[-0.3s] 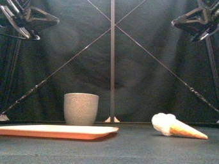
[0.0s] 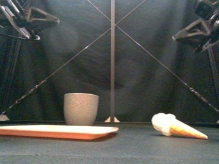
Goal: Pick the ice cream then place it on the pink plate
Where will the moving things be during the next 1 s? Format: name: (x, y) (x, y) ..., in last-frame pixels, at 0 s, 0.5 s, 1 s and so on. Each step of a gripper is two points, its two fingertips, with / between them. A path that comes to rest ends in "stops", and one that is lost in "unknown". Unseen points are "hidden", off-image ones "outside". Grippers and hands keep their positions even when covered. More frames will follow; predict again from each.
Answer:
right gripper: (173, 37)/(173, 39) (183, 65)/(180, 78) (166, 98)/(165, 112)

